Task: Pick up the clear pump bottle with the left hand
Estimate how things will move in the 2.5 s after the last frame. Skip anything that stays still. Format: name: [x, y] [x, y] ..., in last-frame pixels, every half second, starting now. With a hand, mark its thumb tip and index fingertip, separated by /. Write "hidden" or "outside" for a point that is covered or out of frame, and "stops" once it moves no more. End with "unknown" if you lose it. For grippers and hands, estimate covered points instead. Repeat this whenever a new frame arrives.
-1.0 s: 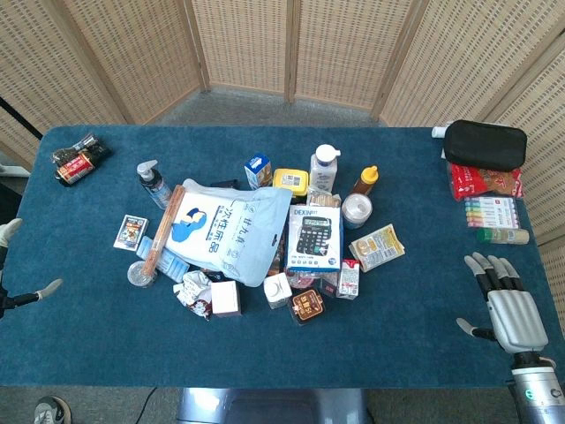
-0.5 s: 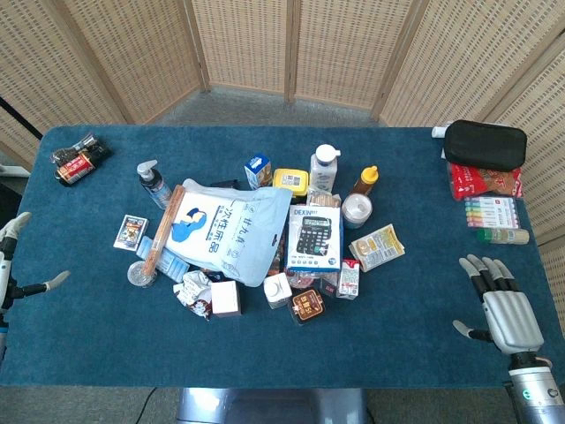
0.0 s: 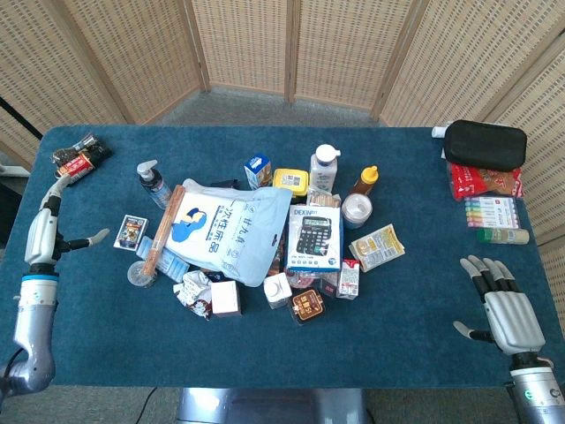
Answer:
clear pump bottle: [155, 186] [155, 186] [160, 188] [170, 193] [154, 183] [112, 165]
long brown tube: [163, 231] [163, 231] [166, 231] [171, 233] [152, 226] [161, 224]
left robot hand: [109, 231]/[69, 176] [138, 215]/[103, 165] [165, 202]/[133, 162] [194, 196]/[171, 172] [178, 179]/[150, 157] [147, 156]/[111, 132]
right robot hand: [454, 322]/[461, 260] [455, 322]/[463, 260] [460, 319]/[468, 257] [465, 316]/[476, 255] [466, 319]/[478, 257] [459, 321]/[467, 258]

